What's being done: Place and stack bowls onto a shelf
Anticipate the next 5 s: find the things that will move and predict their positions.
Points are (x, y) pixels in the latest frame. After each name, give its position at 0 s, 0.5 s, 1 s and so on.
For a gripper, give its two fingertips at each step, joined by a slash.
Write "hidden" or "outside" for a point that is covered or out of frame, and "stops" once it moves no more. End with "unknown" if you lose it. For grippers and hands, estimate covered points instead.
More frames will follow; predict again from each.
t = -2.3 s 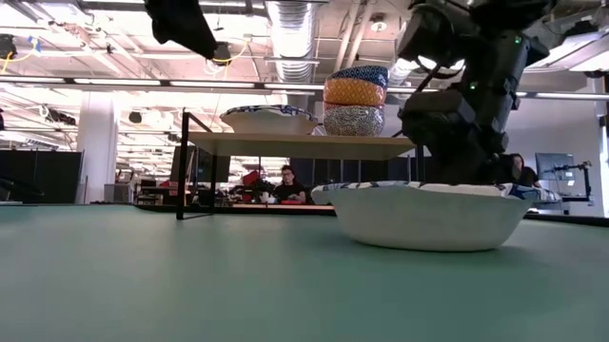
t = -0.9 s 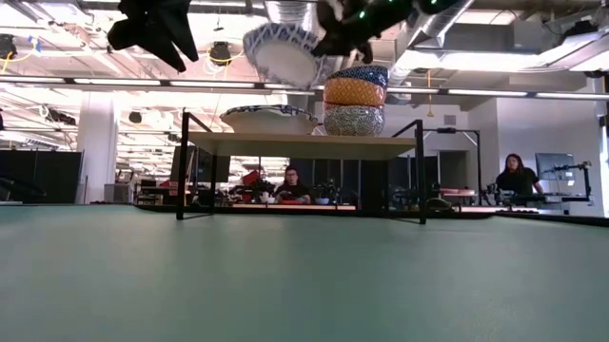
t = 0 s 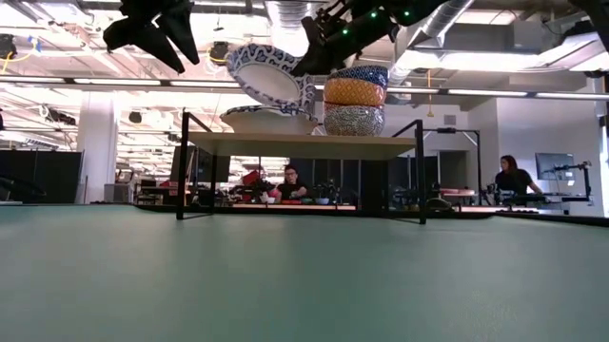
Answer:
white bowl with blue patterned rim: (271, 78) (271, 85) (271, 91) (270, 100) (269, 112) stops
robot's left gripper: (188, 69)/(199, 62) (189, 71)/(201, 64) (189, 71)/(200, 64) (188, 71)/(200, 64) (188, 71)/(200, 64) (189, 71)/(201, 64) (189, 70)/(202, 64) (239, 69)/(250, 61) (239, 70)/(248, 64) (242, 70)/(251, 62) (241, 67)/(248, 59)
robot's right gripper: (295, 73)/(296, 74) (296, 79)/(297, 81) (291, 71)/(298, 81) (285, 44)/(288, 61) (294, 83)/(304, 94) (289, 105)/(298, 113) (295, 73)/(302, 81) (341, 29)/(346, 41) (433, 50)/(434, 65) (593, 108)/(578, 127) outside

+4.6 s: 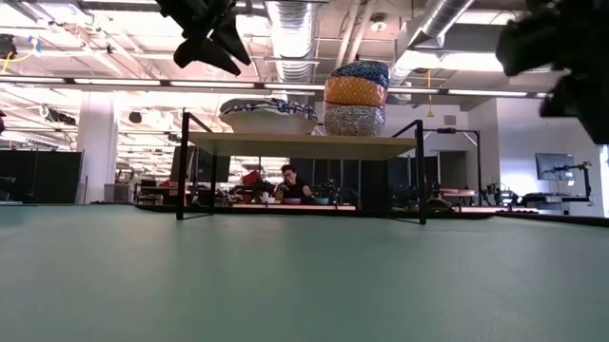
white bowl with blue patterned rim: hidden hidden (605, 203) (440, 95) (339, 49) (299, 37) (289, 34) (274, 46) (253, 68) (262, 91) (273, 105)
robot's left gripper: (241, 71)/(249, 63) (241, 66)/(248, 57) (245, 62)/(252, 52) (284, 43)/(290, 29) (283, 10)/outside (267, 14)/(270, 8) (266, 16)/(266, 16) (253, 23)/(253, 23) (229, 52)/(229, 52) (233, 85)/(233, 84) (233, 85)/(244, 76)
robot's right gripper: outside/(602, 143) outside outside (426, 87)/(426, 88) (348, 42)/(349, 43) (320, 25)/(320, 26) (324, 12)/(327, 16) outside outside outside outside

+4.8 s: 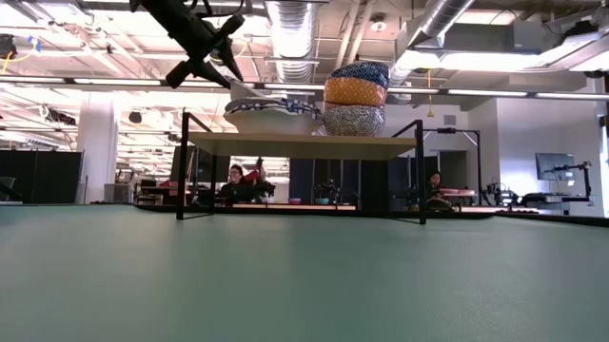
robot's left gripper: (234, 87)/(241, 81) (223, 67)/(235, 59) (218, 113)/(231, 110) (246, 60)/(255, 55) (250, 95)/(255, 97) (249, 68)/(255, 69) outside (223, 24)/(223, 23) (184, 36)/(184, 36) (156, 41)/(156, 41) (155, 54)/(155, 54)
robot's right gripper: outside outside outside (396, 0)/(404, 19) (389, 11)/(396, 36) outside/(405, 14) outside outside/(449, 0) outside (499, 0)/(498, 1) (498, 34)/(498, 34)

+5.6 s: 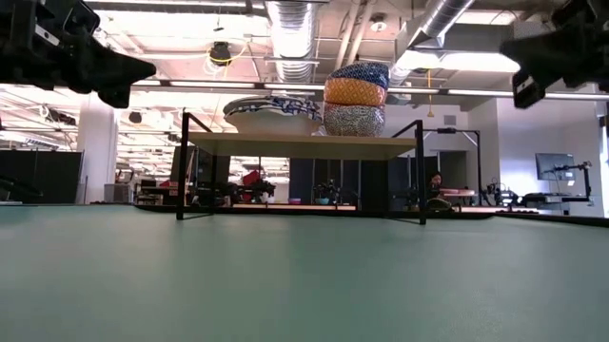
robot's left gripper: (152, 65)/(152, 65) (152, 68)/(152, 68) (155, 76)/(155, 76) (156, 89)/(156, 89) stops
robot's right gripper: (500, 48)/(500, 49) (498, 66)/(497, 66) (496, 71)/(495, 72) (494, 78)/(491, 81) stops

